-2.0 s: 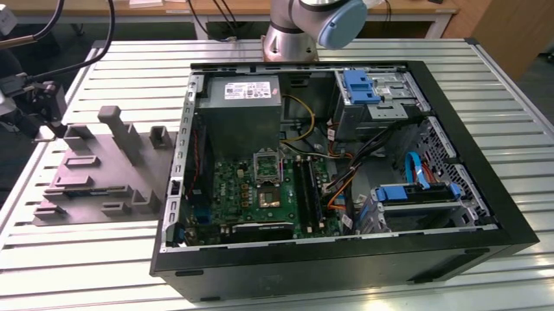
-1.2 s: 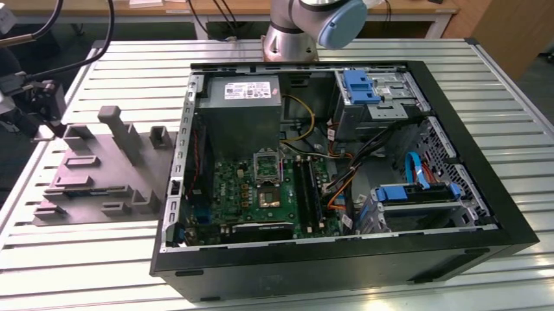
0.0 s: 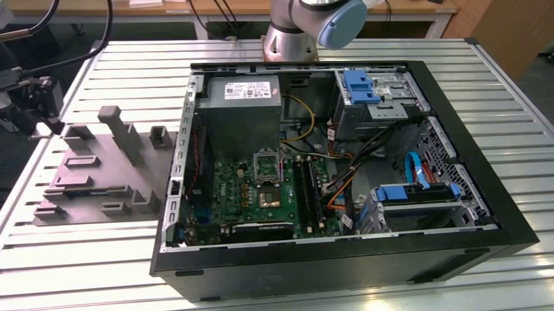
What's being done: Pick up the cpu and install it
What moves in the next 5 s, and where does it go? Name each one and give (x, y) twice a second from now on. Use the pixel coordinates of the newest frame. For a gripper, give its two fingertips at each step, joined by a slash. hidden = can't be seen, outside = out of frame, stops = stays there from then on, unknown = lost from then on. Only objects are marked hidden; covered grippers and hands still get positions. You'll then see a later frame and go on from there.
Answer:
square silver CPU chip: (41, 130) (39, 129) (37, 127) (36, 126) (35, 125) (34, 124) (33, 122) (31, 121) (30, 120) stops
gripper: (60, 139)/(37, 140) (59, 137)/(35, 139) (58, 135)/(34, 137) (56, 134)/(33, 136) (55, 132)/(31, 134) (53, 131)/(29, 133) (52, 129)/(27, 131) (50, 127)/(26, 129) stops

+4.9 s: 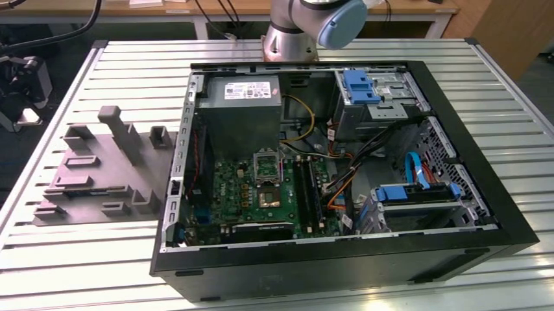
square silver CPU chip: (29, 117) (27, 116) (26, 115) (24, 113) (21, 111) (18, 109) (15, 107) (12, 105) (9, 102) (5, 99) (2, 96)
gripper: (48, 125)/(24, 127) (47, 124)/(23, 126) (46, 123)/(21, 125) (44, 121)/(19, 123) (42, 119)/(16, 121) (40, 118)/(14, 120) (36, 116)/(10, 118) (33, 113)/(6, 115) (29, 110)/(2, 112) (25, 107)/outside (21, 103)/outside

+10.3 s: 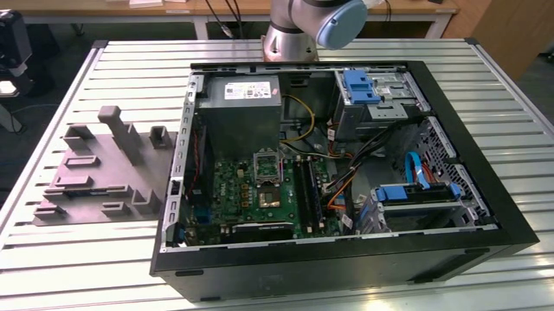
square silver CPU chip: (6, 89) (8, 89) (10, 89) (11, 89) (13, 89) (15, 89) (18, 89) (20, 89) (23, 89) (25, 89) (28, 88)
gripper: (26, 98)/outside (28, 98)/outside (30, 98)/(1, 100) (33, 98)/(4, 100) (33, 98)/(5, 100) (34, 98)/(6, 100) (38, 97)/(9, 99) (41, 97)/(12, 99) (42, 97)/(14, 99) (48, 97)/(20, 99) (49, 97)/(21, 99)

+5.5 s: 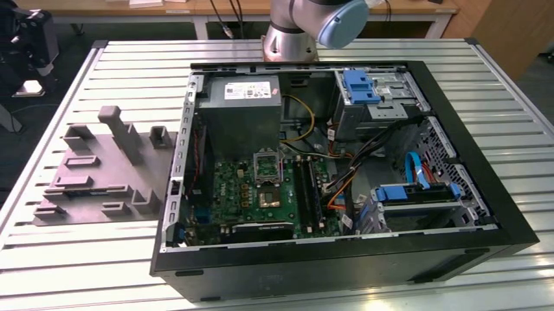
square silver CPU chip: (30, 88) (32, 88) (34, 88) (35, 88) (38, 88) (40, 88) (42, 88) (44, 88) stops
gripper: (51, 97)/(23, 99) (52, 97)/(24, 99) (54, 97)/(25, 99) (55, 96)/(27, 98) (57, 96)/(29, 98) (60, 96)/(32, 98) (62, 96)/(34, 98) (64, 96)/(35, 98) stops

